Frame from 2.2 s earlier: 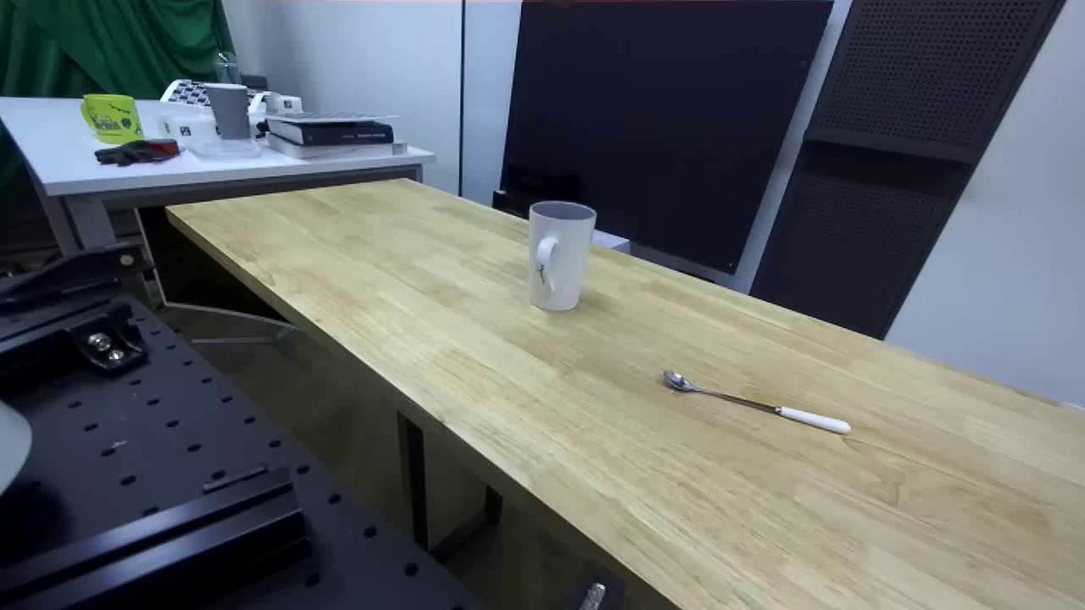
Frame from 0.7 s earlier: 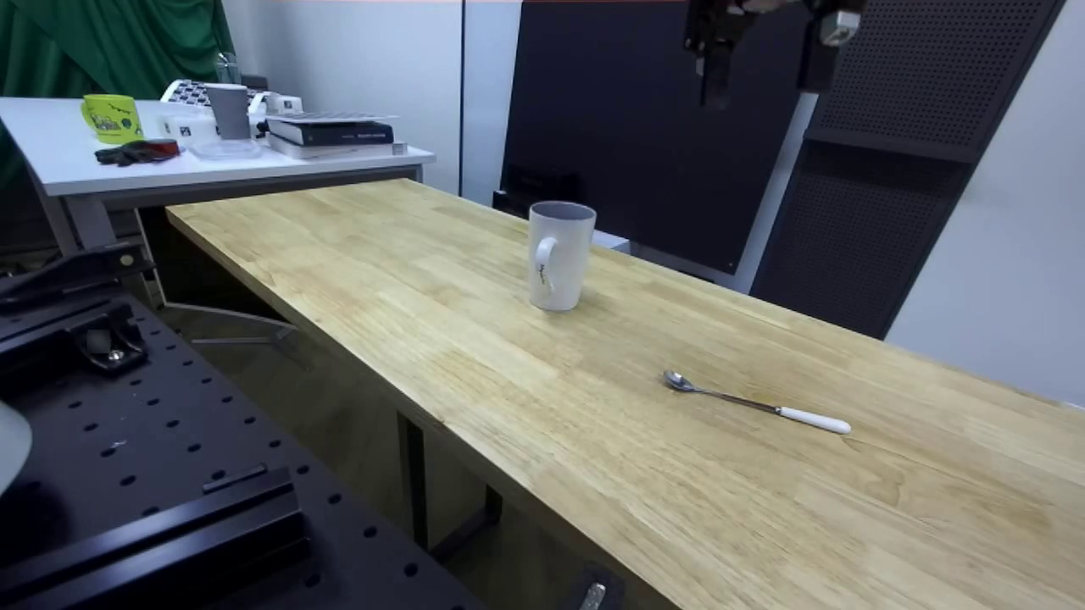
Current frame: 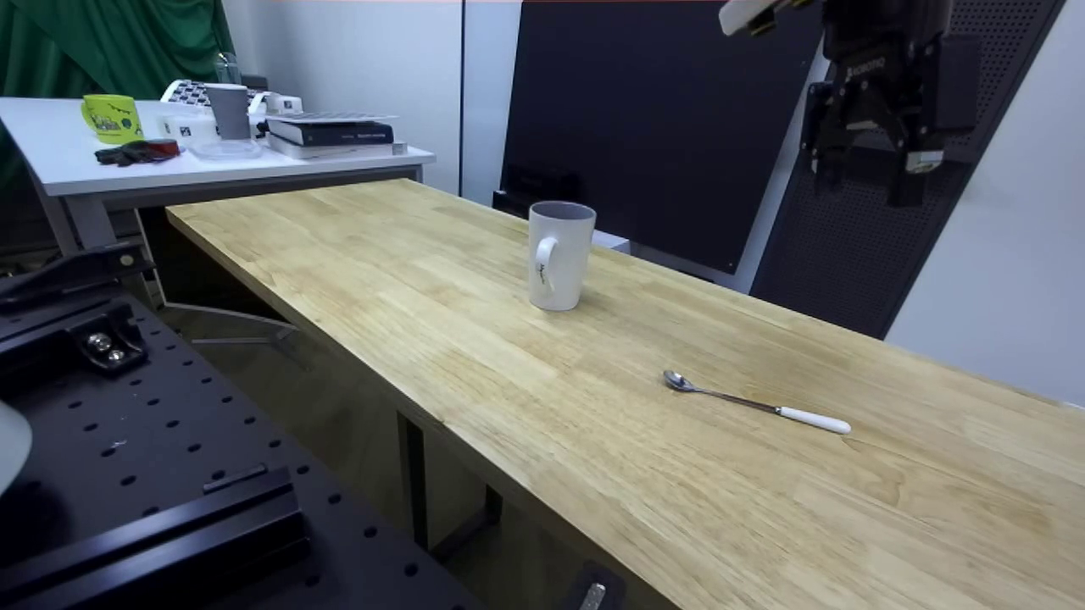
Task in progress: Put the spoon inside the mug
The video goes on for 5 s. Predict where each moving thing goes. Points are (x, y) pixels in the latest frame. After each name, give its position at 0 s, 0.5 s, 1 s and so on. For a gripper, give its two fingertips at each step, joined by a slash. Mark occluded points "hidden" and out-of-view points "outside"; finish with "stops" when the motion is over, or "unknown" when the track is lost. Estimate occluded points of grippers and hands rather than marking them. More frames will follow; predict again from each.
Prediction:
black two-finger gripper: (827, 188)/(904, 205) (839, 238)/(894, 273) (829, 276)/(865, 325) (828, 280)/(865, 329) (822, 307)/(865, 358) (819, 350)/(862, 401) (814, 364)/(847, 417) (811, 375)/(836, 428) (812, 381)/(833, 430) (813, 388)/(830, 431) (823, 401)/(831, 424)

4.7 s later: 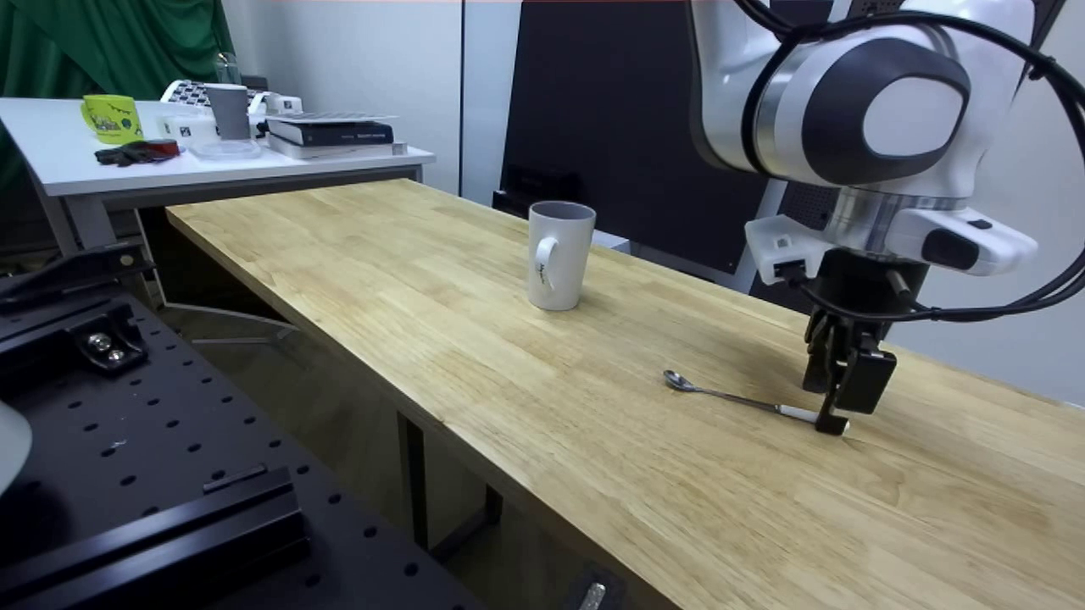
metal spoon with white handle: (756, 403) (756, 396) (758, 384) (759, 307) (752, 244) (729, 199) (704, 157) (666, 155) (645, 158) (636, 152) (630, 148)
black two-finger gripper: (814, 390)/(829, 432) (828, 405)/(833, 420) (830, 399)/(835, 410) (832, 310)/(837, 317) (821, 228)/(826, 233) (788, 169)/(793, 174) (752, 115)/(757, 118) (708, 107)/(713, 110) (683, 107)/(687, 109) (670, 100)/(675, 102) (664, 96)/(669, 97)

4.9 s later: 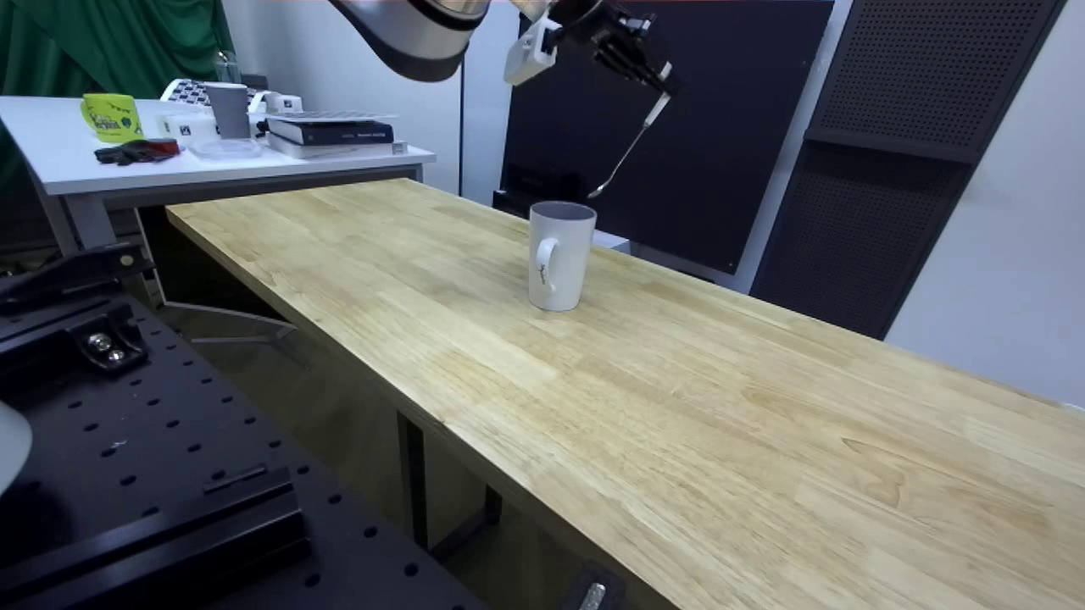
metal spoon with white handle: (631, 147) (626, 154) (612, 169) (594, 194) (575, 220) (568, 231) stops
black two-finger gripper: (665, 95)/(670, 97) (658, 101)/(663, 103) (644, 119)/(649, 119) (625, 145)/(630, 145) (611, 161)/(621, 160) (611, 148)/(637, 145) (622, 121)/(661, 107) (635, 104)/(687, 83) (619, 97)/(690, 74) (590, 85)/(673, 71) (566, 75)/(658, 69)

